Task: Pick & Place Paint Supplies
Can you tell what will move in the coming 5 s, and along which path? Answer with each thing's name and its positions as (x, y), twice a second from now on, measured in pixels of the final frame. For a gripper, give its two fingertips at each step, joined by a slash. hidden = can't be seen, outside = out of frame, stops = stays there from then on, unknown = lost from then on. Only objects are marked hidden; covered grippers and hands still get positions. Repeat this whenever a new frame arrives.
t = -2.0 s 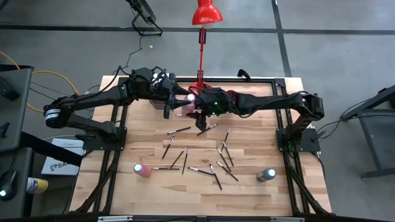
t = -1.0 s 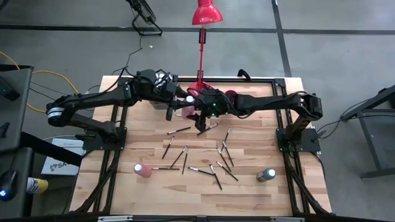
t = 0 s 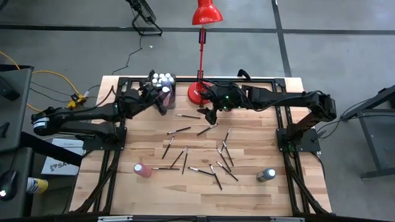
light pink paint bottle: (165, 97) (160, 95) (157, 94) (157, 94) (157, 93) (156, 94) stops
robot's left gripper: (167, 86)/(170, 90) (161, 85)/(165, 88) (156, 84)/(160, 87) (156, 81)/(159, 84) (158, 80)/(161, 83) (154, 79)/(162, 84) (154, 75)/(162, 81) (155, 73)/(162, 81) (157, 76)/(164, 83) (158, 76)/(164, 84) (160, 79)/(166, 88)
robot's right gripper: (198, 110)/(202, 99) (198, 110)/(202, 100) (198, 109)/(203, 98) (198, 108)/(203, 98) (198, 107)/(203, 97) (198, 106)/(204, 96) (215, 107)/(222, 99) (256, 124)/(266, 121) (271, 154)/(284, 151) (281, 185)/(292, 180) (273, 191)/(282, 183)

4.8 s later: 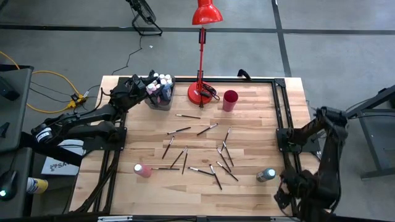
teal paint bottle: (266, 175) (266, 175) (265, 175) (260, 172) (253, 167) (248, 161) (245, 160) (239, 150) (225, 125) (214, 106) (208, 105)
robot's left gripper: (158, 77)/(165, 85) (162, 81)/(167, 90) (163, 82)/(167, 90) (163, 83)/(168, 92) (164, 84)/(168, 92) (164, 86)/(168, 94) (164, 86)/(168, 94) (165, 87)/(169, 95) (170, 75)/(172, 86) (186, 72)/(185, 83) (208, 88)/(205, 98)
robot's right gripper: (279, 191)/(288, 183) (268, 187)/(277, 179) (259, 185)/(268, 177) (253, 182)/(263, 175) (244, 174)/(257, 165) (239, 159)/(251, 152) (240, 155)/(249, 150) (241, 152)/(247, 149) (226, 136)/(230, 130) (209, 111)/(212, 106) (204, 109)/(207, 103)

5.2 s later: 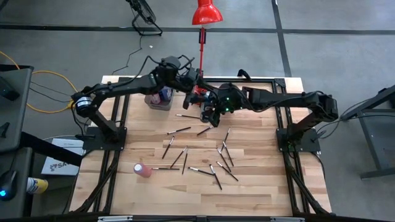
teal paint bottle: (206, 109) (205, 108) (205, 107) (206, 107) (201, 102) (190, 98) (179, 98) (169, 98) (163, 98) (160, 99) (159, 99)
robot's left gripper: (214, 89)/(211, 99) (214, 91)/(211, 101) (213, 93)/(211, 99) (213, 96)/(211, 100) (209, 92)/(208, 96) (196, 83)/(196, 88) (176, 81)/(178, 85) (168, 83)/(171, 87) (165, 86)/(168, 90) (161, 87)/(164, 91) (159, 87)/(163, 89)
robot's right gripper: (202, 113)/(205, 107) (201, 113)/(203, 107) (201, 113)/(203, 107) (201, 114)/(203, 108) (210, 111)/(213, 102) (221, 103)/(226, 94) stops

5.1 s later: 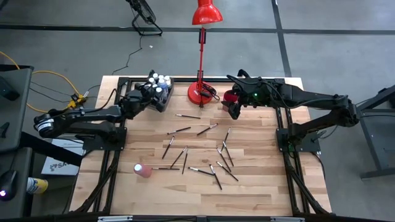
robot's left gripper: (160, 86)/(163, 89) (163, 86)/(167, 89) (163, 87)/(167, 91) (162, 86)/(166, 90) (162, 89)/(164, 96) (148, 125)/(146, 132) (139, 151)/(134, 157) (140, 158)/(132, 167) (145, 166)/(136, 175) (144, 169)/(134, 178) (147, 170)/(137, 179)
robot's right gripper: (222, 102)/(227, 93) (222, 101)/(227, 93) (222, 102)/(227, 93) (222, 102)/(227, 93) (229, 107)/(235, 99) (231, 117)/(236, 108) (232, 119)/(235, 109) (232, 125)/(235, 115) stops

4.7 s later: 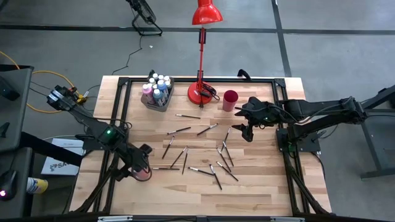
coral pink paint bottle: (141, 172) (140, 171) (139, 172) (139, 172) (140, 172) (141, 172) (152, 163) (157, 122) (150, 98) (151, 97) (152, 96)
robot's left gripper: (146, 169)/(137, 178) (146, 170)/(138, 178) (140, 170)/(134, 176) (140, 168)/(135, 175) (143, 167)/(139, 173) (142, 169)/(139, 173) (153, 159)/(151, 164) (157, 116)/(159, 121) (147, 92)/(150, 96) (151, 87)/(153, 91) (154, 88)/(157, 92)
robot's right gripper: (232, 126)/(235, 116) (232, 126)/(235, 116) (232, 126)/(235, 116) (232, 126)/(235, 116) (232, 126)/(235, 116) (232, 126)/(235, 116) (232, 126)/(235, 116) (232, 124)/(235, 114) (231, 121)/(236, 111) (231, 117)/(236, 108) (231, 117)/(236, 108)

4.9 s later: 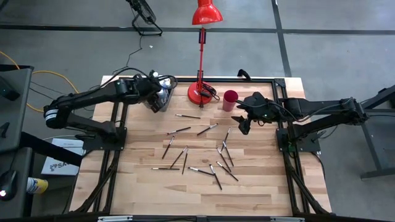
robot's left gripper: (153, 88)/(156, 92) (154, 91)/(158, 95) (150, 92)/(155, 97) (148, 91)/(153, 97) (143, 85)/(151, 92) (138, 84)/(146, 90) (144, 89)/(144, 89) (146, 92)/(146, 92) (153, 90)/(153, 90) (149, 92)/(149, 92) (146, 93)/(146, 93)

